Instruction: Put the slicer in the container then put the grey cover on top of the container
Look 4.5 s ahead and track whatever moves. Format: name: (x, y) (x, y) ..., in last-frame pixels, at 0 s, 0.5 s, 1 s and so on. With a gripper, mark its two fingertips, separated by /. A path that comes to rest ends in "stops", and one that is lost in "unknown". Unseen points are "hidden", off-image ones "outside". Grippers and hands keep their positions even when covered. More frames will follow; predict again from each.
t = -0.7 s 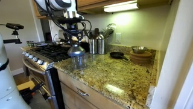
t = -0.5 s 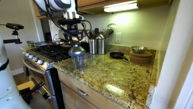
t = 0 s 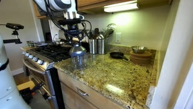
gripper: (80, 45)/(73, 46) (81, 45)/(74, 46) (81, 46)/(75, 47) (82, 47)/(76, 47) (82, 46)/(76, 47) (82, 47)/(76, 47) (82, 47)/(76, 47) (83, 47)/(74, 47) (83, 46)/(73, 46) (85, 41)/(75, 42)

